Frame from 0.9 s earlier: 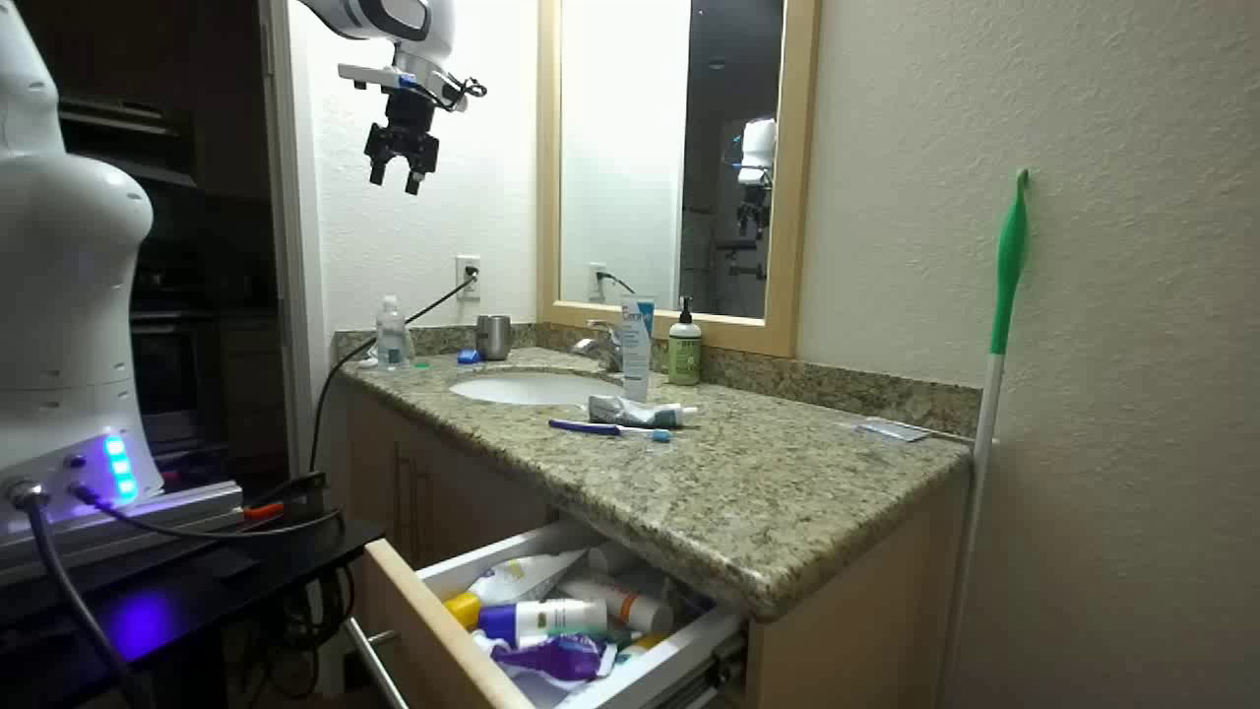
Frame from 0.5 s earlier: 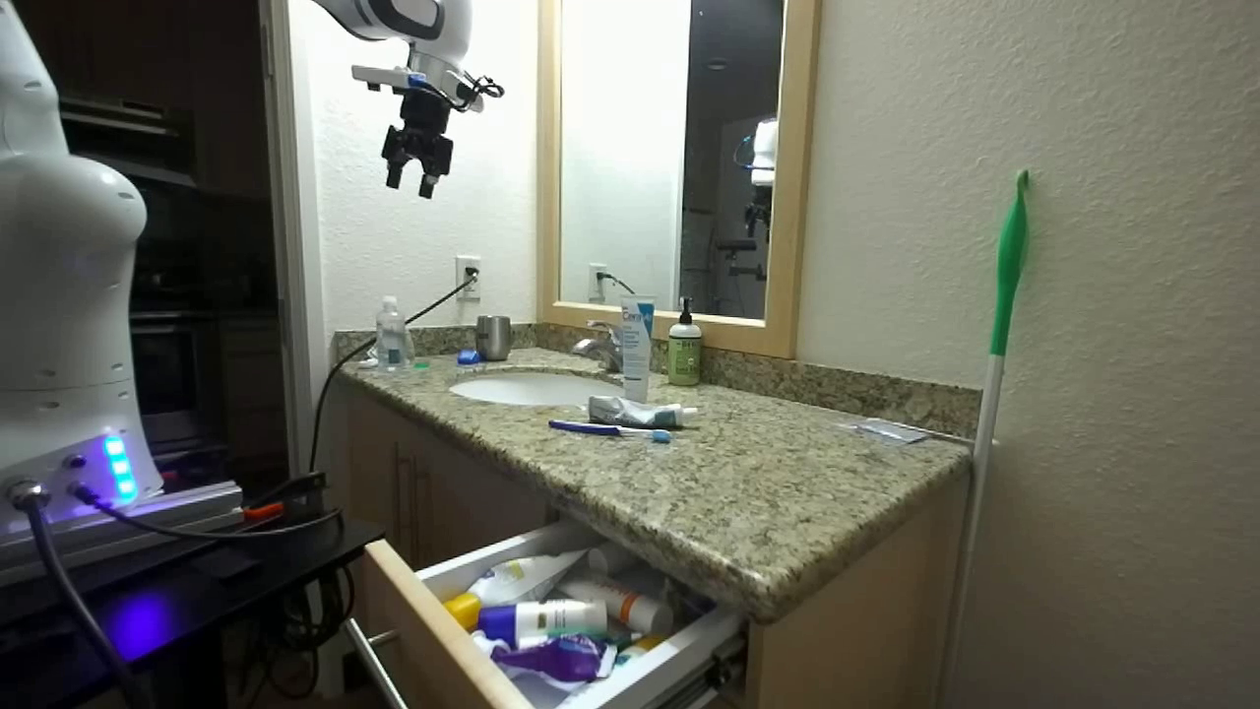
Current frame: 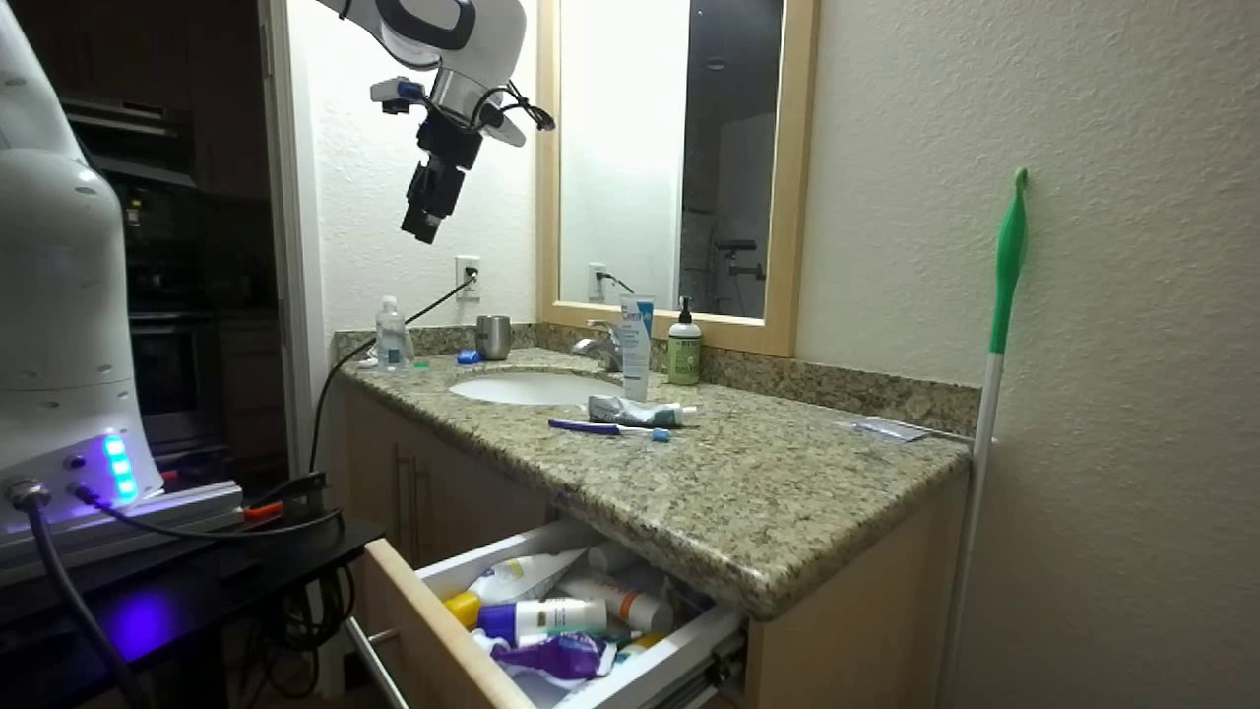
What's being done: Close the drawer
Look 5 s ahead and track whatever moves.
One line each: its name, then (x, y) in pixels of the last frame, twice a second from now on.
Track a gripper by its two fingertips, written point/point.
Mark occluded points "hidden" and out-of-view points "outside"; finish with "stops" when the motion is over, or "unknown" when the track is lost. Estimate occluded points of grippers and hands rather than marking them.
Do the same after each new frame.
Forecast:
wooden drawer with metal handle: (555, 630) (555, 630) (555, 630) (555, 630) (555, 630) (555, 630) (555, 630) (560, 629) (589, 619) (625, 607) (659, 594)
gripper: (426, 242)/(410, 233) (411, 234)/(394, 224) (493, 297)/(488, 287) (469, 372)/(493, 368) (477, 376)/(499, 373) (439, 499)/(487, 488) (331, 674)/(420, 646) (347, 703)/(434, 672) outside/(478, 670) outside/(568, 638) (552, 680)/(599, 602)

